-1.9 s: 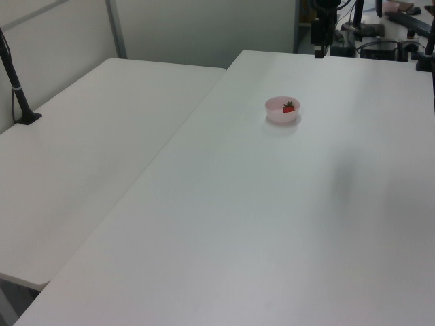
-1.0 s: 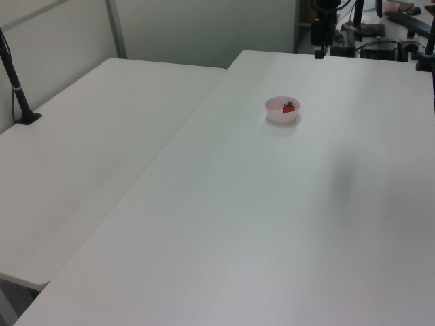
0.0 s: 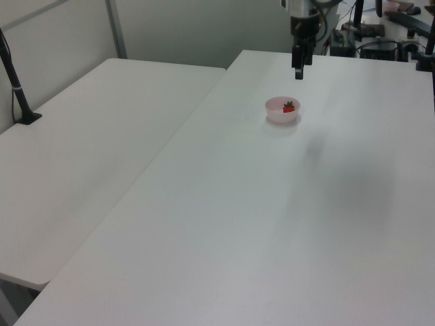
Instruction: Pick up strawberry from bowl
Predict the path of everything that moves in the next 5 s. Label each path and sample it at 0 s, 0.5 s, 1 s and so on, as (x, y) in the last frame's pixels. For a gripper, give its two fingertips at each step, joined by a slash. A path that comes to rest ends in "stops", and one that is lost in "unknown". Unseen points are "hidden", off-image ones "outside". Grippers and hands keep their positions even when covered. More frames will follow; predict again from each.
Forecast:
gripper: (308, 65)/(299, 78) (291, 67)/(285, 80) (285, 81)/(288, 93) (285, 94)/(289, 105) (284, 101)/(289, 111) (286, 104)/(290, 112) (286, 104)/(288, 110) (286, 102)/(287, 107) (285, 93)/(286, 103) (288, 99)/(291, 109) (292, 100)/(296, 110)

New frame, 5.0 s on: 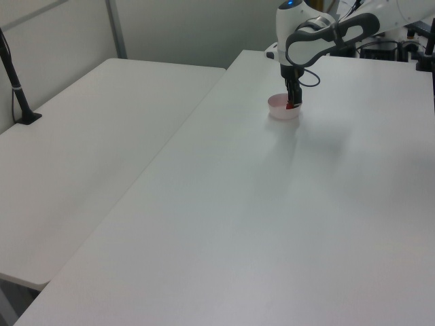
gripper: (292, 100)/(296, 110) (298, 103)/(299, 106) (297, 97)/(300, 103) (298, 97)/(302, 106) (299, 98)/(302, 107) (299, 99)/(304, 107) (300, 102)/(304, 108) (301, 103)/(303, 109) (297, 106)/(298, 111) (294, 100)/(294, 107) (290, 105)/(290, 112)

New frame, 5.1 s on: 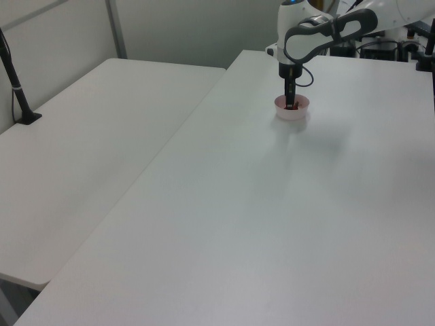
red strawberry: (291, 108) (291, 108) (290, 107) (289, 107) (290, 109) (290, 109) (290, 109) (290, 109) (291, 107) (293, 101) (307, 85)
gripper: (289, 105)/(289, 112) (289, 101)/(290, 111) (292, 100)/(296, 112) (295, 106)/(298, 112) (292, 97)/(293, 104) (294, 97)/(294, 107) (295, 102)/(288, 109) (294, 104)/(284, 110) (294, 107)/(285, 112) (296, 100)/(289, 104) (304, 83)/(298, 88)

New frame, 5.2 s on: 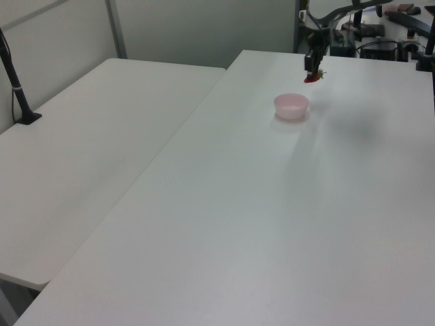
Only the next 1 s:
red strawberry: (314, 77) (323, 79) (324, 84)
gripper: (315, 76)/(310, 81) (323, 76)/(320, 82) (324, 75)/(318, 84)

